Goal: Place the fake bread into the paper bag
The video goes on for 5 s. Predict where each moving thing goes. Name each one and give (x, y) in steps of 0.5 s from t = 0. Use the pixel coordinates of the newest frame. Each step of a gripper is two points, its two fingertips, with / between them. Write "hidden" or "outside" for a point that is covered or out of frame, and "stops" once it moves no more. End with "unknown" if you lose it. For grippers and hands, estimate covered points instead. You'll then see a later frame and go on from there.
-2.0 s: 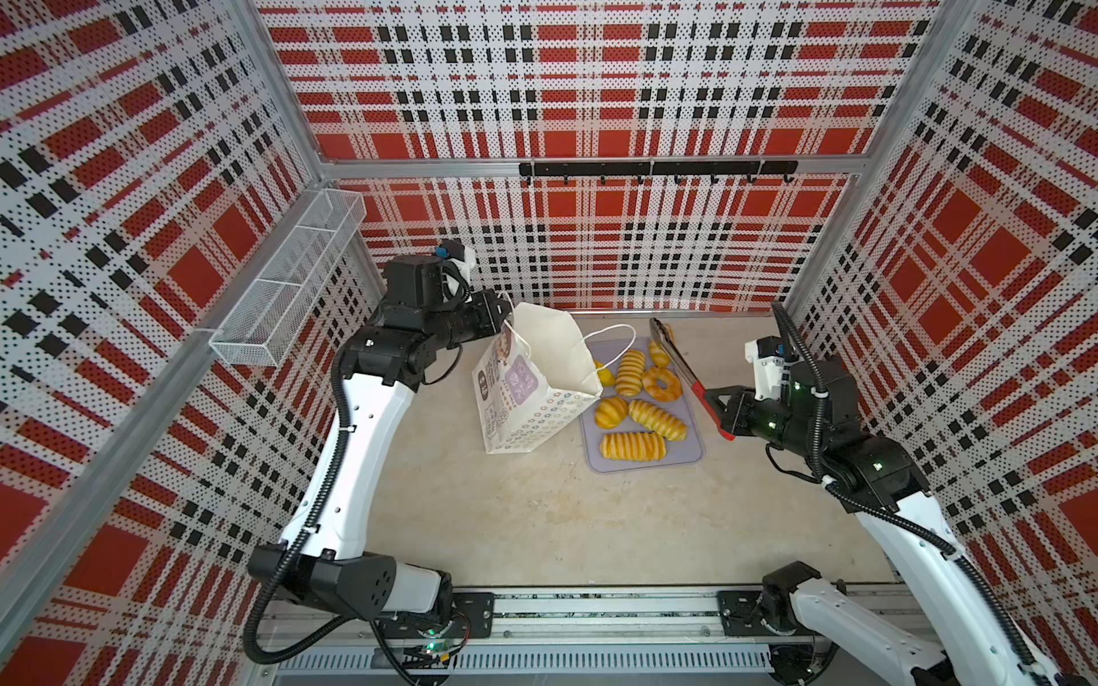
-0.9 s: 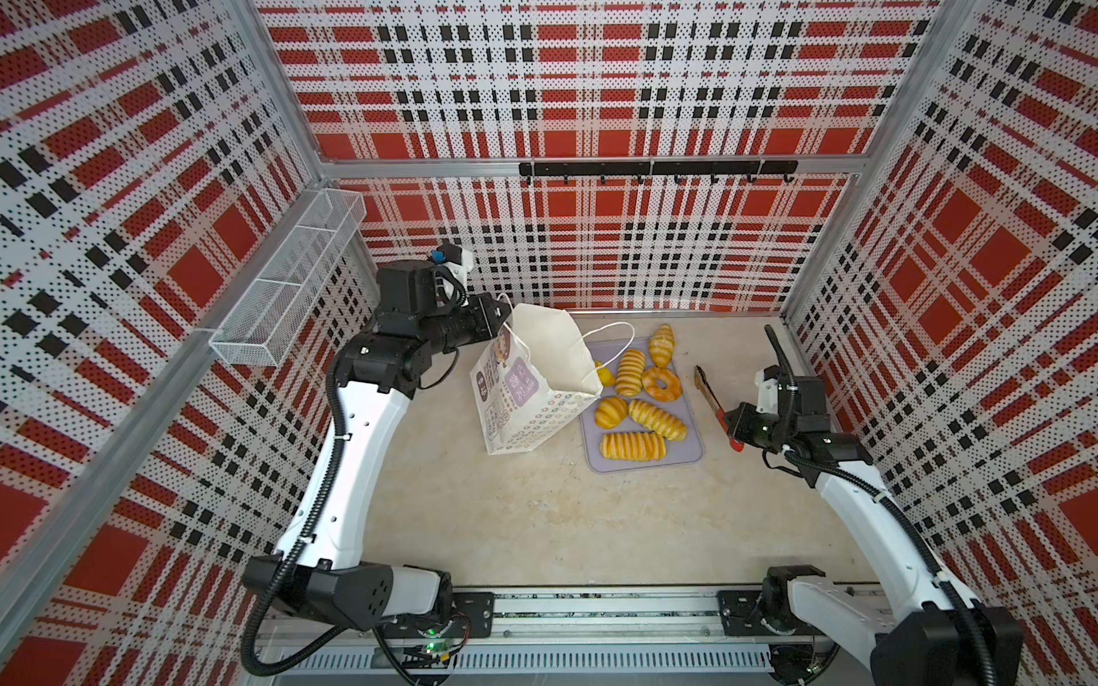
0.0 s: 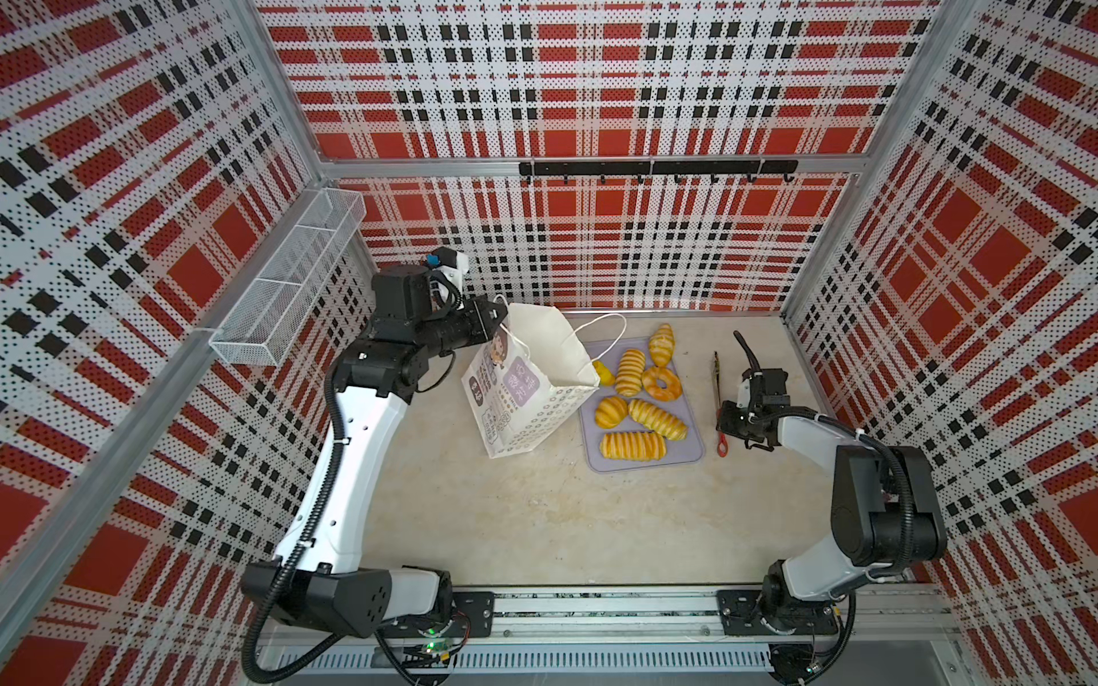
red-handled metal tongs: (719, 403) (719, 403) (718, 403) (717, 403) (717, 403) (717, 403) (720, 399) (724, 391) (720, 400) (711, 401) (703, 386)
robot's right gripper: (721, 421)/(724, 422) (720, 421)/(726, 423) (717, 421)/(731, 425) (716, 422)/(734, 425) (714, 418)/(731, 420) (713, 421)/(730, 424) (715, 425)/(728, 426) (722, 408)/(733, 410) (723, 425)/(734, 428) (711, 426)/(721, 429) (703, 402)/(713, 405)

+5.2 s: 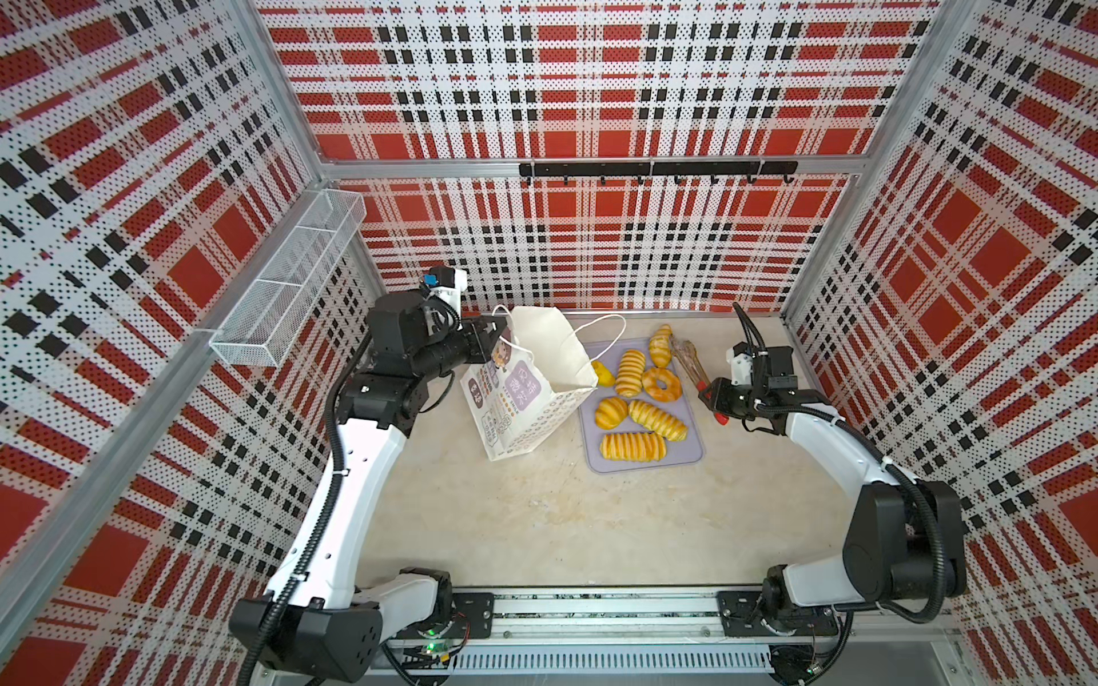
red-handled metal tongs: (700, 379) (695, 369) (691, 367) (686, 366) (685, 360) (697, 336) (695, 317) (664, 343) (632, 382) (627, 392) (624, 400)
croissant bread: (661, 345) (661, 345) (658, 345) (656, 345) (655, 338) (664, 305) (654, 271) (611, 299) (573, 346) (573, 358) (574, 367)
robot's right gripper: (699, 394)/(709, 397) (693, 384)/(704, 387) (689, 384)/(699, 388) (681, 382)/(689, 386) (683, 380)/(689, 382) (697, 357)/(703, 358) (711, 347)/(717, 347) (676, 380)/(680, 379) (650, 411)/(654, 410) (638, 431)/(644, 429) (638, 431)/(646, 428)

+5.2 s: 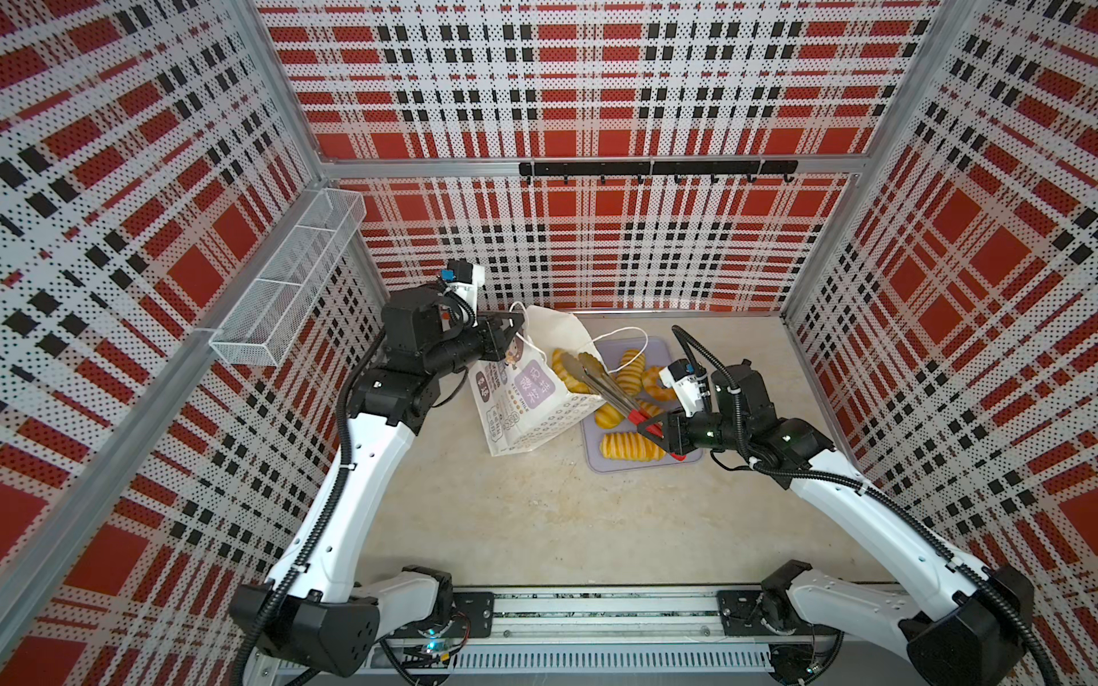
red-handled metal tongs: (623, 403) (629, 383) (651, 351) (688, 343) (717, 340) (716, 345) (711, 351) (709, 354) (707, 361) (679, 375) (662, 377)
robot's left gripper: (522, 318)/(523, 318) (521, 318)/(523, 318) (515, 316)/(517, 316) (517, 316)/(518, 316) (537, 293)/(538, 293) (505, 329)/(506, 329) (476, 339)/(478, 339) (460, 331)/(471, 328) (422, 318)/(444, 313) (470, 316)/(492, 319) (487, 323)/(509, 326)
robot's right gripper: (638, 429)/(647, 426) (639, 422)/(648, 419) (665, 390)/(675, 386) (700, 379)/(710, 378) (723, 372)/(732, 373) (725, 368)/(733, 370) (718, 380)/(726, 381) (717, 381)/(725, 382) (718, 388)/(726, 388) (693, 401)/(702, 398) (675, 398)/(685, 392)

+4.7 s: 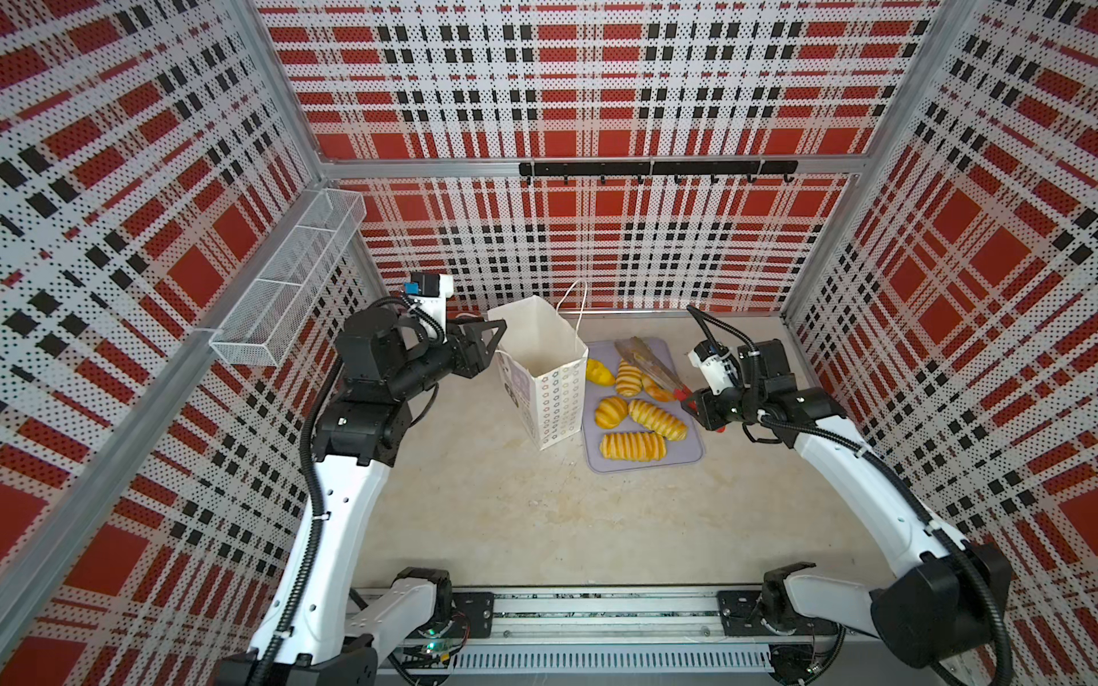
red-handled metal tongs: (667, 381) (659, 374) (650, 376) (642, 380) (635, 384) (635, 384) (653, 357) (684, 310) (655, 321) (618, 348) (613, 357)
smooth yellow bread: (597, 370) (597, 370) (597, 370) (597, 369) (597, 367) (596, 369) (612, 330) (640, 262) (596, 269) (556, 310) (551, 325)
robot's right gripper: (682, 405)/(691, 400) (673, 393)/(684, 387) (661, 393)/(671, 386) (649, 400)/(657, 392) (644, 399)/(653, 392) (644, 399)/(649, 394) (662, 381)/(667, 378) (704, 352)/(710, 349) (681, 357)/(686, 351) (647, 380)/(653, 374) (638, 388)/(643, 382)

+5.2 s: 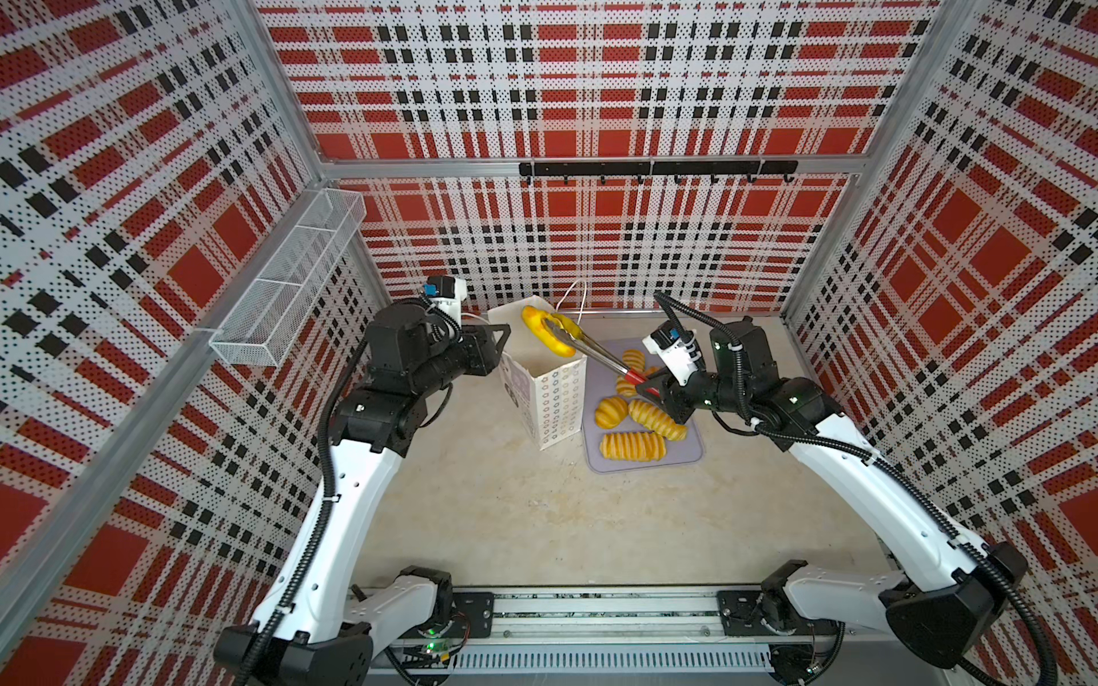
red-handled metal tongs: (611, 360) (606, 365) (604, 366) (604, 367) (603, 366) (602, 365) (626, 354) (649, 342) (683, 373) (690, 407) (688, 415)
robot's left gripper: (491, 329)/(510, 329) (491, 329)/(510, 329) (491, 330)/(510, 330) (491, 330)/(510, 331) (491, 331)/(510, 331) (490, 331)/(509, 332) (490, 332)/(509, 332) (506, 337)/(524, 339) (542, 352)/(561, 357) (560, 361)/(579, 368) (567, 370)/(585, 378)
robot's right gripper: (636, 389)/(642, 383) (634, 394)/(641, 386) (632, 395)/(640, 386) (632, 395)/(640, 387) (631, 394)/(639, 385) (630, 393)/(639, 384) (632, 388)/(641, 379) (667, 378)/(678, 369) (702, 408)/(717, 403) (697, 438)/(711, 435) (697, 439)/(711, 436)

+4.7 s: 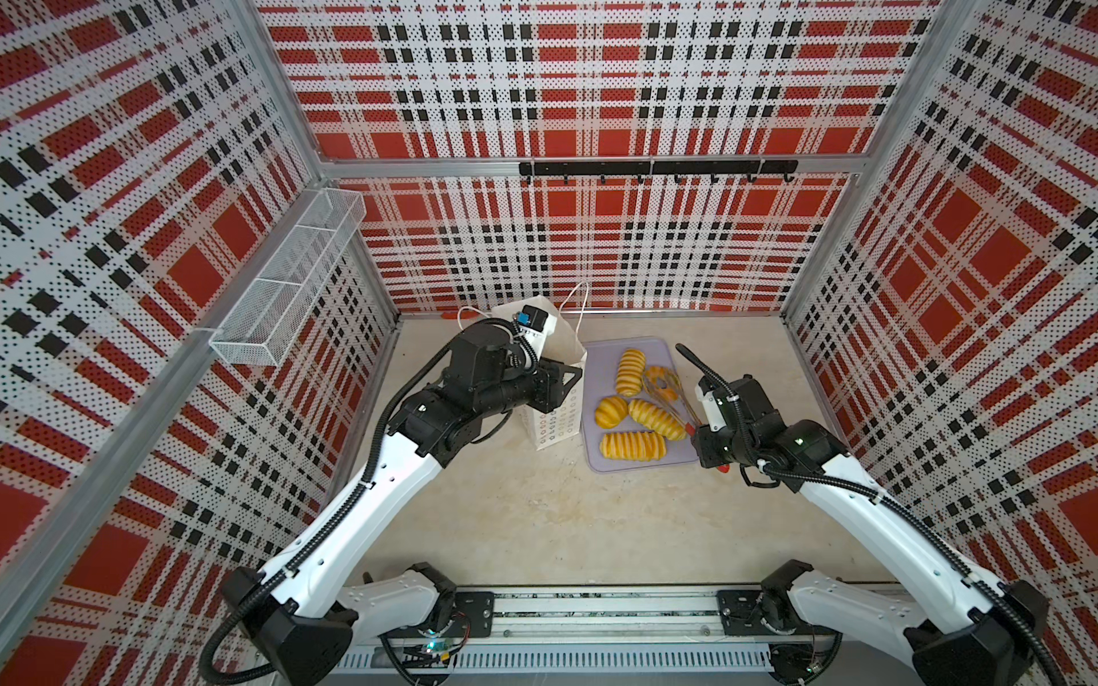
red-handled metal tongs: (690, 415) (686, 415) (683, 412) (680, 413) (684, 410) (697, 388) (687, 364) (656, 359) (629, 370) (616, 377) (614, 379)
ring-shaped bread: (661, 382) (661, 382) (661, 382) (661, 382) (663, 380) (671, 338) (647, 304) (603, 295) (566, 308) (551, 321) (559, 326)
robot's left gripper: (563, 367)/(582, 374) (567, 370)/(585, 378) (569, 376)/(588, 385) (566, 381)/(585, 391) (564, 380)/(583, 389) (552, 370)/(573, 377) (541, 361)/(561, 364) (540, 360)/(559, 362) (520, 372)/(539, 372) (514, 373)/(532, 373) (512, 378)/(530, 377)
robot's right gripper: (694, 440)/(708, 437) (694, 439)/(708, 436) (689, 432)/(702, 428) (687, 435)/(699, 431) (691, 433)/(700, 429) (705, 413)/(715, 410) (713, 391)/(723, 387) (685, 396)/(691, 390) (653, 409)/(658, 403) (639, 410)/(643, 404) (635, 410)/(641, 405)

